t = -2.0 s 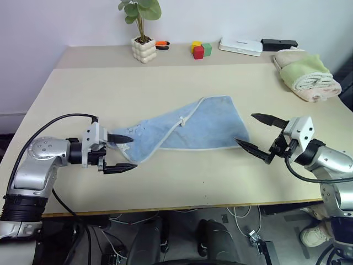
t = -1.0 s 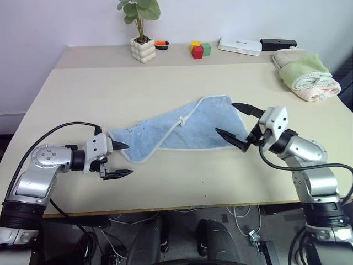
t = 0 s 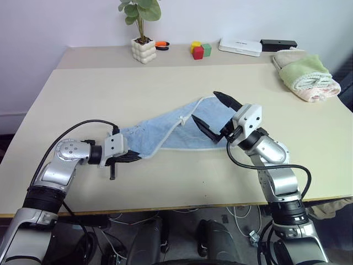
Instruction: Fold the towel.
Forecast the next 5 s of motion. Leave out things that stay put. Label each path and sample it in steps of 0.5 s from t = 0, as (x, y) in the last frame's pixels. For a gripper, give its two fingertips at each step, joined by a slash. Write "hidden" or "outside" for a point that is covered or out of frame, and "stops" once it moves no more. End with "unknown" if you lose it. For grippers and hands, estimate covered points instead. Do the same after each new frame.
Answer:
light blue towel: (186, 128) (186, 128) (172, 140) (167, 145) (165, 146) (172, 138) (173, 129) (174, 121) (176, 115) (176, 118) (176, 120)
left gripper: (140, 154)/(142, 158) (128, 142)/(131, 146) (117, 177)/(122, 183) (125, 189)/(130, 194) (126, 195)/(131, 200) (119, 161)/(125, 164) (110, 130)/(116, 133) (107, 127)/(111, 130) (104, 126)/(109, 131) (105, 130)/(109, 134) (106, 134)/(110, 138)
right gripper: (213, 92)/(191, 114) (216, 92)/(195, 112) (228, 87)/(212, 107) (201, 89)/(199, 115) (191, 102)/(192, 110) (210, 94)/(212, 98) (220, 99)/(222, 102) (223, 110)/(225, 113) (228, 123)/(230, 125) (233, 124)/(235, 126) (238, 125)/(239, 128)

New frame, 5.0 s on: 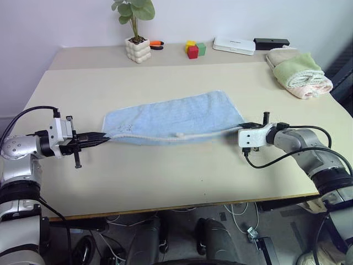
light blue towel: (176, 120) (179, 131) (179, 148) (177, 144) (176, 140) (175, 136) stops
left gripper: (106, 134)/(110, 138) (101, 142)/(105, 147) (93, 157)/(97, 161) (97, 143)/(102, 149) (100, 131)/(107, 140) (99, 118)/(113, 134) (94, 110)/(110, 127) (77, 97)/(98, 109) (100, 74)/(120, 86) (154, 98)/(157, 96) (134, 111)/(136, 109)
right gripper: (238, 125)/(239, 128) (252, 150)/(252, 153) (260, 172)/(258, 176) (253, 153)/(252, 157) (244, 136)/(244, 140) (238, 116)/(236, 126) (240, 104)/(238, 128) (237, 99)/(224, 119) (234, 96)/(219, 115) (215, 103)/(212, 104) (227, 120)/(223, 122)

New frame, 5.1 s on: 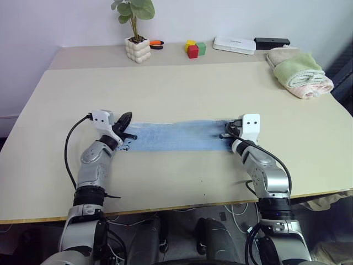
light blue towel: (175, 136) (175, 136) (175, 136) (175, 136) (183, 136) (201, 136) (200, 136) (194, 137) (188, 138) stops
left gripper: (130, 113)/(132, 112) (103, 103)/(105, 102) (114, 98)/(125, 109) (122, 105)/(128, 118) (125, 110)/(131, 123) (124, 109)/(131, 122) (125, 106)/(132, 119) (124, 107)/(132, 120) (124, 107)/(132, 121) (122, 110)/(132, 120) (118, 117)/(130, 119)
right gripper: (229, 124)/(226, 126) (243, 124)/(240, 126) (242, 138)/(239, 138) (243, 143)/(240, 139) (250, 134)/(248, 131) (273, 124)/(271, 123) (257, 114)/(254, 116) (234, 115)/(225, 123) (211, 115)/(196, 131) (213, 103)/(197, 113) (204, 130)/(201, 131)

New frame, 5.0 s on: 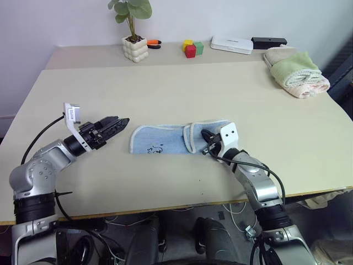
light blue towel: (186, 139) (186, 139) (186, 139) (186, 139) (189, 140) (192, 139) (201, 137) (213, 136) (217, 137) stops
left gripper: (118, 117)/(130, 119) (121, 123)/(126, 120) (118, 157)/(121, 139) (137, 157)/(140, 140) (141, 152)/(141, 131) (144, 131)/(146, 126) (176, 126)/(179, 124) (223, 137)/(226, 138) (237, 141)/(240, 142) (237, 142)/(249, 156) (225, 126)/(232, 135)
right gripper: (204, 130)/(201, 131) (210, 119)/(191, 131) (218, 105)/(202, 123) (218, 108)/(203, 125) (220, 107)/(205, 124) (238, 111)/(222, 130) (257, 114)/(242, 136) (263, 110)/(246, 131) (271, 110)/(251, 131) (270, 107)/(249, 128) (249, 105)/(236, 117)

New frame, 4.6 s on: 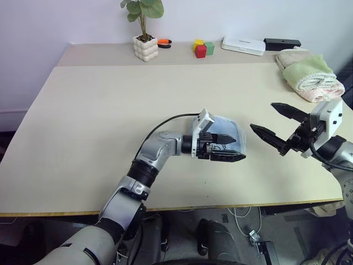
light blue towel: (217, 137) (217, 137) (217, 138) (215, 139) (212, 138) (211, 137) (212, 136) (225, 121) (271, 118) (297, 123) (297, 124)
left gripper: (236, 140)/(246, 157) (222, 123)/(228, 130) (210, 113)/(213, 112) (205, 124)/(209, 124) (191, 114)/(205, 117) (172, 105)/(180, 118) (163, 111)/(168, 127) (166, 105)/(173, 120) (169, 105)/(174, 122) (172, 107)/(177, 125) (171, 106)/(177, 124)
right gripper: (271, 104)/(250, 124) (244, 106)/(233, 115) (223, 110)/(220, 112) (231, 124)/(226, 124) (245, 123)/(228, 121) (244, 120)/(227, 121) (236, 133)/(221, 134) (239, 123)/(236, 122) (281, 123)/(279, 122) (314, 132)/(310, 130) (311, 117)/(297, 118)

